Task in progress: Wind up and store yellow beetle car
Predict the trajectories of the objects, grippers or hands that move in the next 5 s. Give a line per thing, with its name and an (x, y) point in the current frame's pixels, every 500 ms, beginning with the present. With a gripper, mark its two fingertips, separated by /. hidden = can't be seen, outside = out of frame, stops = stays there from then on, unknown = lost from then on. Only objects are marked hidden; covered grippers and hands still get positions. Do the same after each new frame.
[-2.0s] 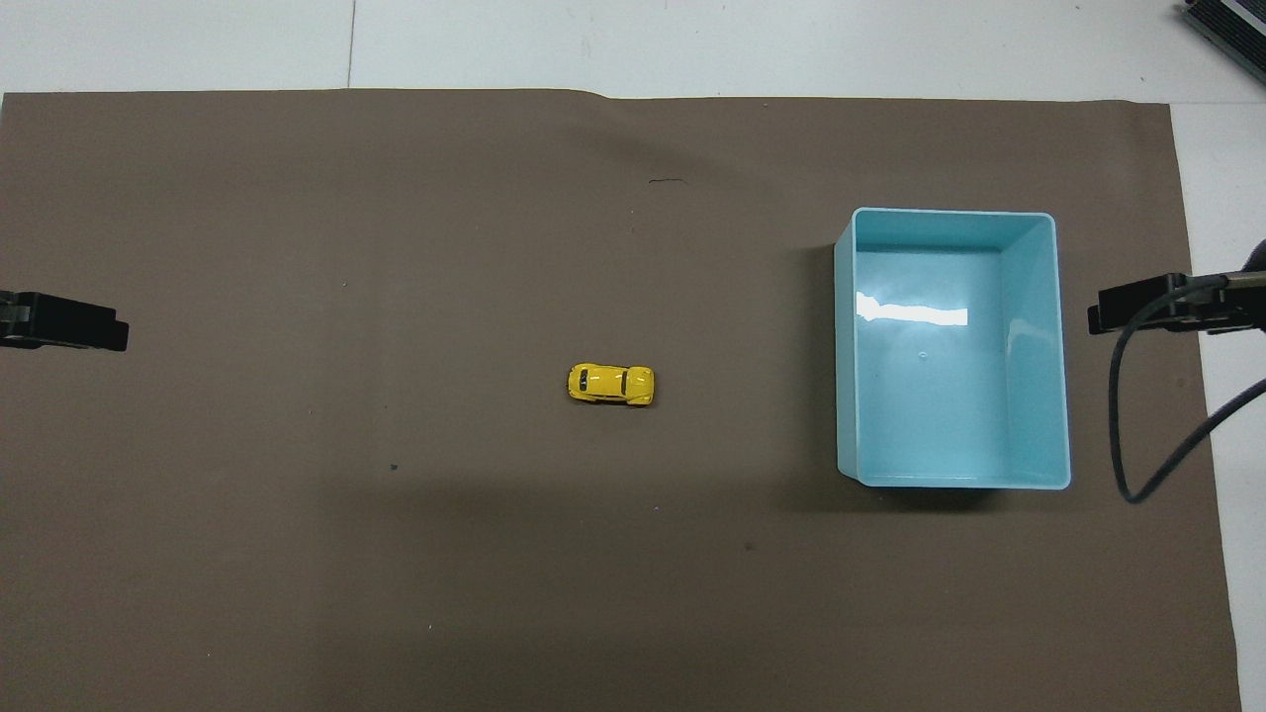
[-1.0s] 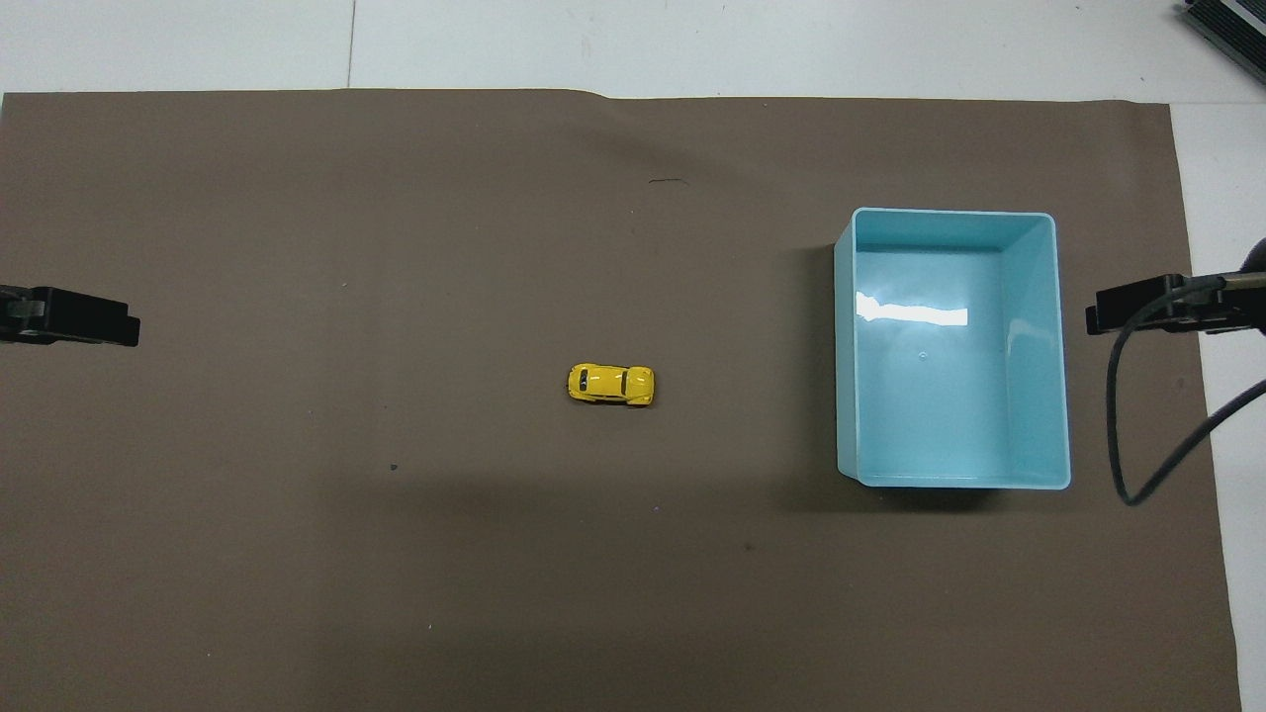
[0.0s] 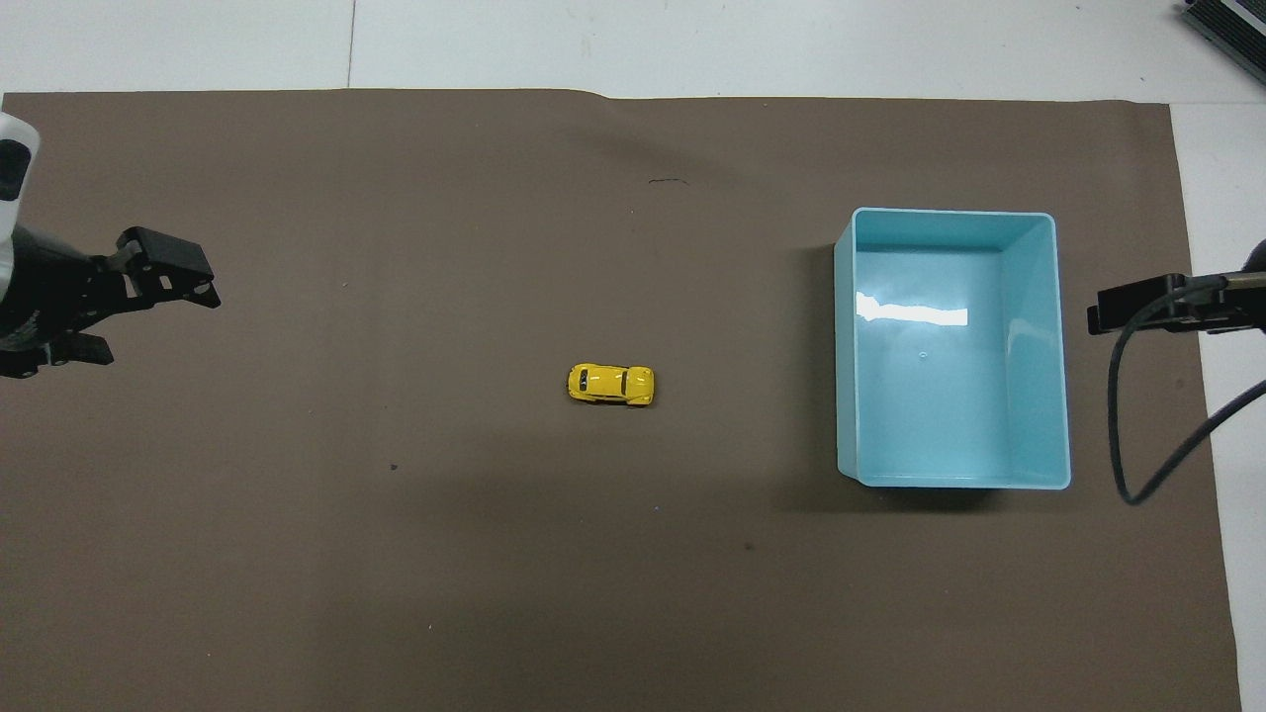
robot's left gripper: (201, 293)/(95, 343) (238, 270)/(167, 357) (265, 253)/(237, 355) (348, 266)/(328, 365) (436, 290)/(421, 381) (523, 303)/(519, 383) (581, 325)/(577, 399) (607, 342)/(603, 411) (606, 351)/(604, 419) (606, 363)/(605, 410) (604, 370)/(604, 402)

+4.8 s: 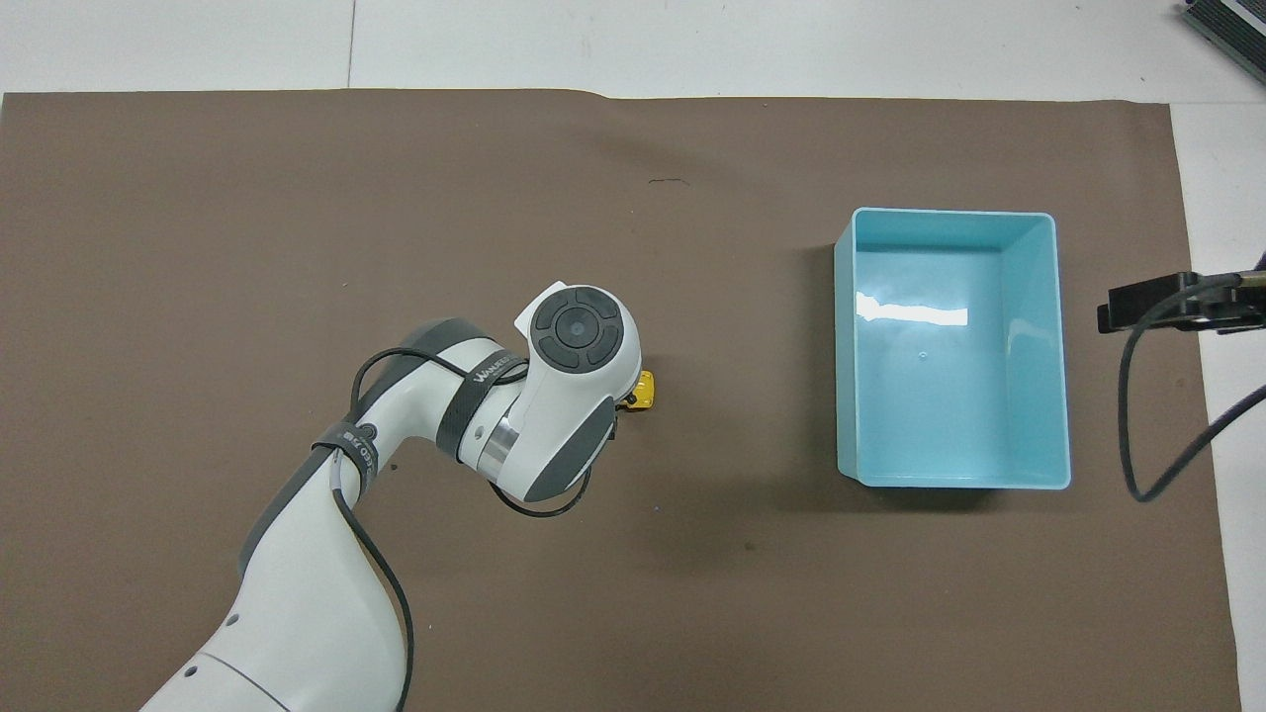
yellow beetle toy car: (611, 388) (605, 386) (563, 382) (522, 378) (517, 376) (662, 371) (784, 364) (795, 364) stops
robot's left gripper: (605, 370)/(605, 403) (599, 369)/(599, 401) (562, 365)/(564, 397) (513, 361)/(515, 393) (478, 345)/(480, 396) (458, 324)/(458, 398) (437, 300)/(433, 375) (344, 237)/(318, 316) (286, 230)/(220, 290) (218, 285)/(119, 302) (167, 319)/(54, 324)
robot's right gripper: (1219, 320)/(1108, 319) (1221, 320)/(1111, 319) (1221, 320)/(1111, 319) (1222, 320)/(1111, 319) (1222, 320)/(1111, 319) (1222, 320)/(1112, 319) (1222, 320)/(1111, 319) (1221, 321)/(1111, 320) (1196, 324)/(1092, 355) (1157, 299)/(1083, 376) (1114, 287)/(1061, 383)

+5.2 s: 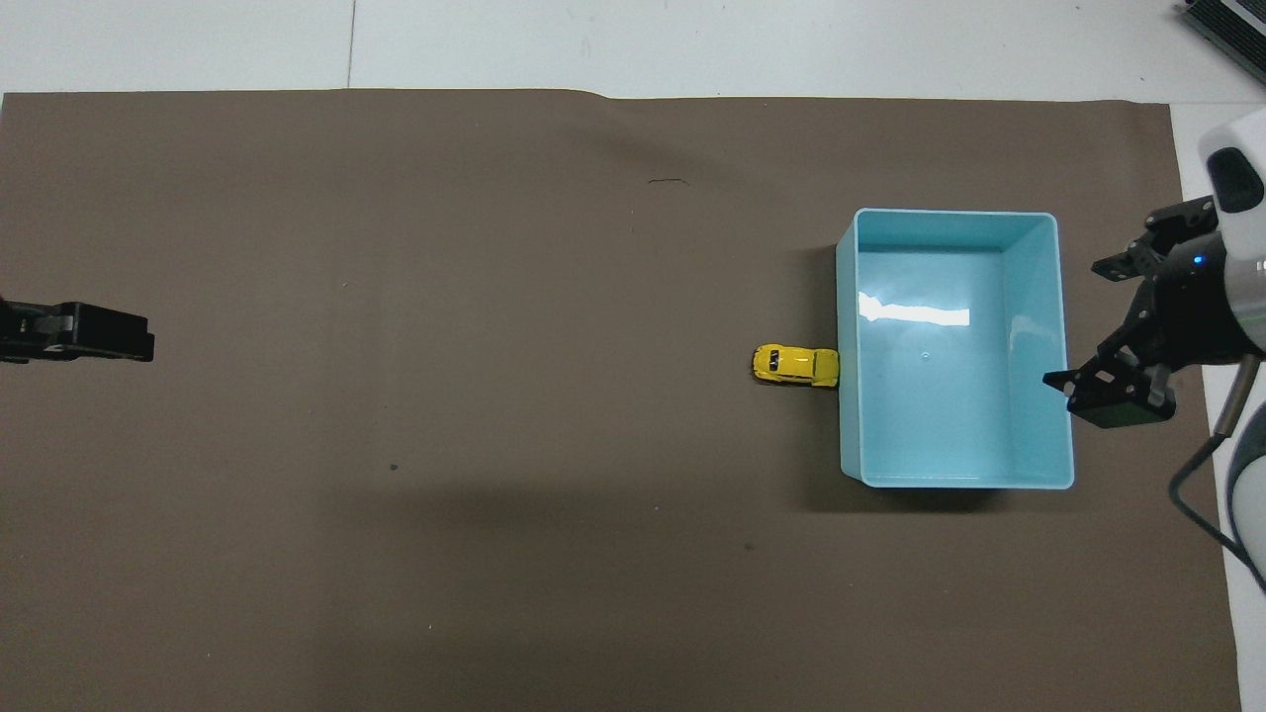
robot's left gripper: (142, 340)/(22, 343) (109, 348)/outside (101, 345)/outside stops
robot's right gripper: (1104, 276)/(1059, 377) (1007, 269)/(986, 374) (914, 255)/(911, 350) (850, 253)/(853, 339) (831, 266)/(837, 345) (819, 290)/(825, 364) (792, 301)/(799, 372) (782, 313)/(789, 381) (784, 326)/(790, 392) (782, 343)/(786, 378) (782, 336)/(786, 372)

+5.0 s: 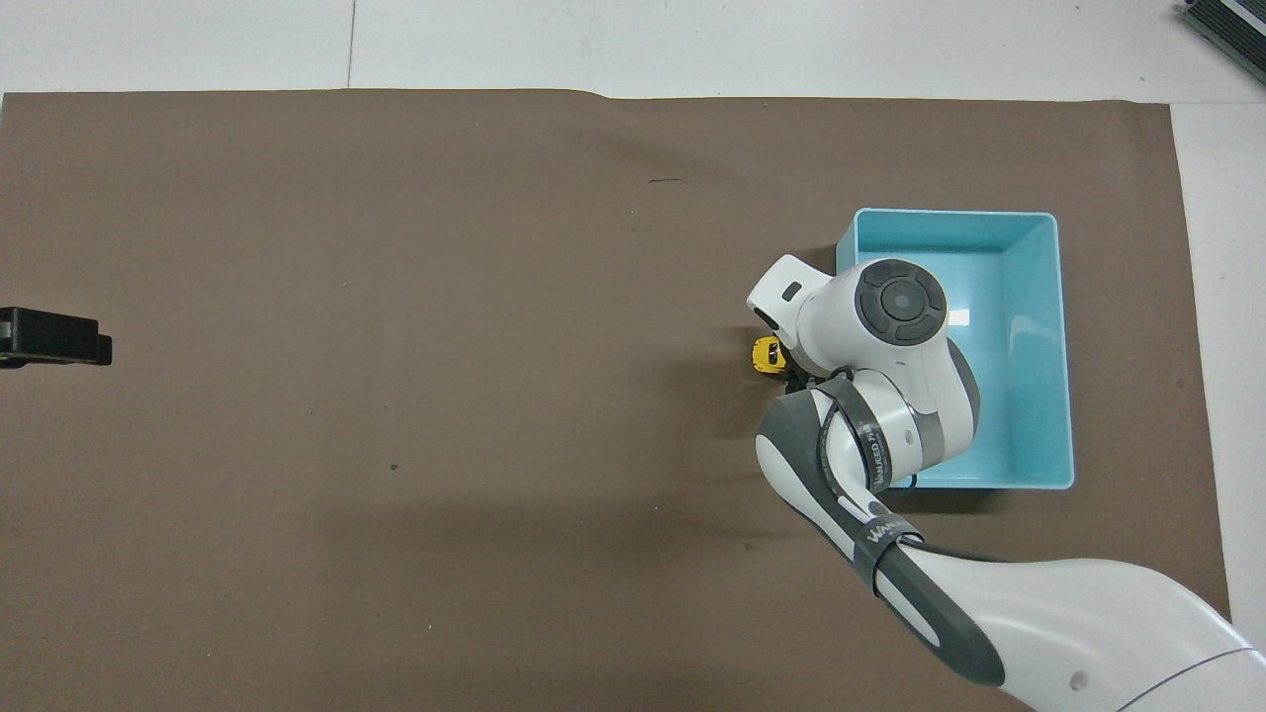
yellow beetle toy car: (795, 356) (793, 340) (793, 322) (837, 311) (898, 304) (952, 318) (952, 349) (947, 358) (936, 364) (928, 367) (927, 368)
robot's right gripper: (782, 336)/(786, 372) (778, 318)/(780, 355) (774, 301)/(776, 339) (798, 293)/(800, 334) (880, 280)/(883, 321) (931, 299)/(936, 338) (934, 328)/(938, 367) (930, 337)/(933, 375) (920, 344)/(923, 381) (911, 348)/(914, 384) (911, 340)/(915, 394)

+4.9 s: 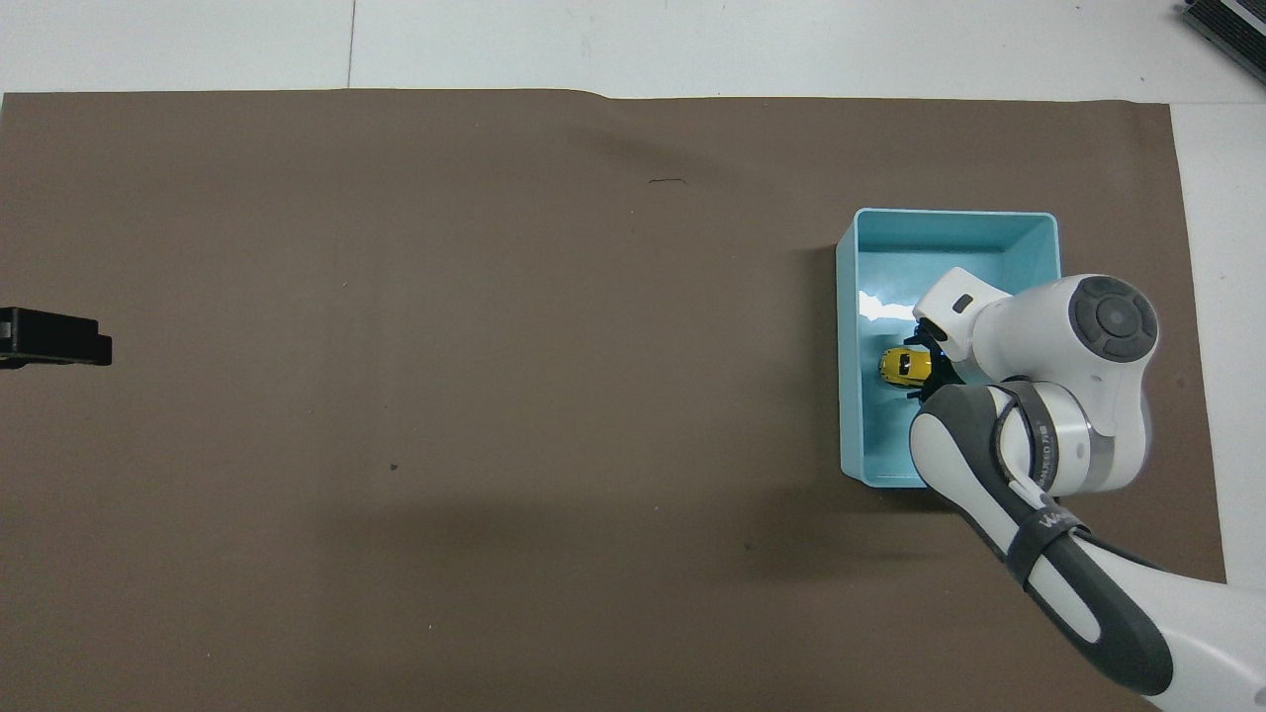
yellow beetle toy car: (924, 368) (944, 372) (973, 376) stops
robot's right gripper: (911, 344)/(914, 391) (914, 324)/(919, 393) (938, 289)/(943, 363) (952, 258)/(955, 336) (996, 242)/(990, 329) (1055, 242)/(1037, 337) (1078, 257)/(1017, 338) (1127, 286)/(1035, 337) (1158, 320)/(1048, 334) (1174, 324)/(1063, 327) (1191, 324)/(1080, 324)

